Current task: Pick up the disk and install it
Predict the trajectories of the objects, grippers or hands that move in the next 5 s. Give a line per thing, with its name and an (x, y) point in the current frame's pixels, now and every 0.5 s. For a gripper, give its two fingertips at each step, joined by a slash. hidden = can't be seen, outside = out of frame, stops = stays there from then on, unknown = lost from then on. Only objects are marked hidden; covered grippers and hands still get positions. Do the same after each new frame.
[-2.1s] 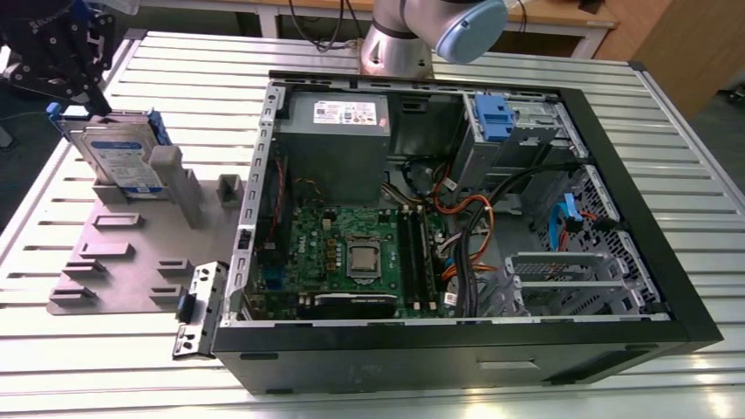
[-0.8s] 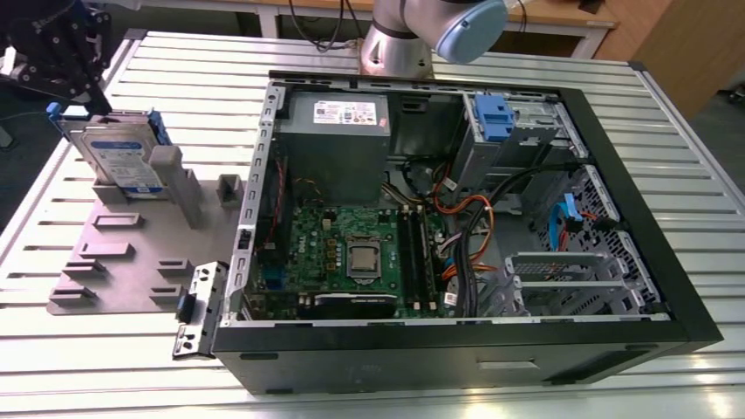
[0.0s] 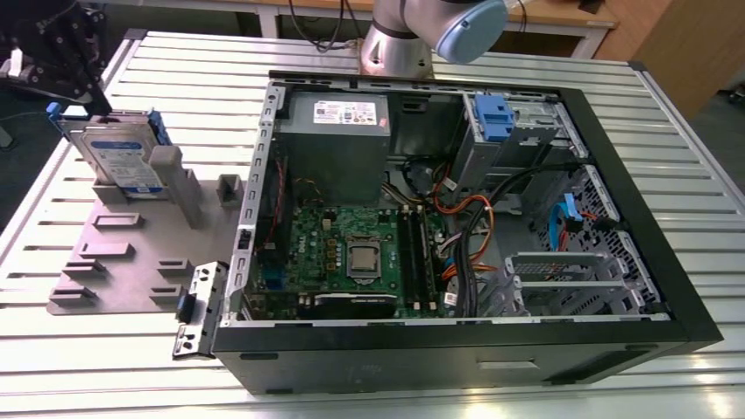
gripper: (106, 114)/(106, 115) (107, 115)/(107, 115) (108, 115)/(107, 115) (108, 115)/(107, 115) (110, 112)/(105, 118) (113, 107)/(101, 123) (117, 99)/(95, 128) (117, 100)/(96, 128) (118, 102)/(100, 130) (120, 106)/(103, 135) (121, 112)/(106, 141)

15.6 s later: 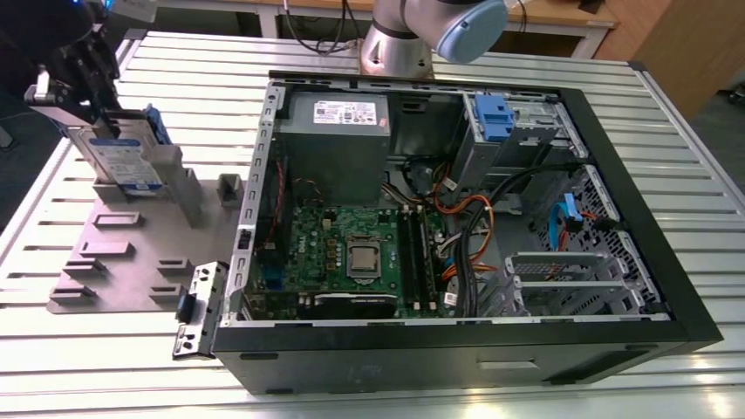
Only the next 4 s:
hard disk in blue caddy: (119, 151) (116, 148) (113, 144) (111, 139) (110, 137) (109, 136) (107, 134) (105, 131) (104, 128)
gripper: (122, 123)/(115, 138) (120, 120)/(113, 135) (118, 116)/(110, 131) (114, 110)/(107, 124) (112, 106)/(104, 120) (112, 105)/(104, 120) (111, 104)/(103, 119) (109, 100)/(101, 115) (107, 97)/(99, 112)

